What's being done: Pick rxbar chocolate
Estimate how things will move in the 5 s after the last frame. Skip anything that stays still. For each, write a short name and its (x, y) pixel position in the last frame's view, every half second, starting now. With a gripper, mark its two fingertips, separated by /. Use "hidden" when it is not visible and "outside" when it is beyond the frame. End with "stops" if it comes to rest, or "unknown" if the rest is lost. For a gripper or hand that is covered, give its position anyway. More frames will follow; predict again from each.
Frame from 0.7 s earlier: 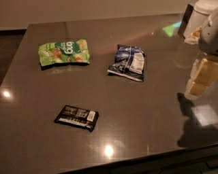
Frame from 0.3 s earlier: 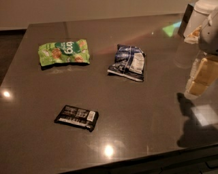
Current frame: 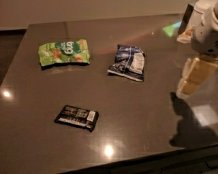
black chocolate rxbar: (77, 118) (77, 118) (77, 118) (77, 118) (77, 118) (77, 118) (77, 118) (77, 118) (77, 119) (78, 116) (82, 107)
robot gripper: (182, 96)/(179, 40) (156, 95)/(154, 40) (134, 99)/(131, 45) (114, 105)/(111, 53) (100, 116)/(98, 66) (91, 127)/(91, 79) (87, 135)/(87, 88) (83, 138)/(84, 97) (80, 133)/(81, 105) (80, 127)/(81, 107) (84, 117)/(84, 97)

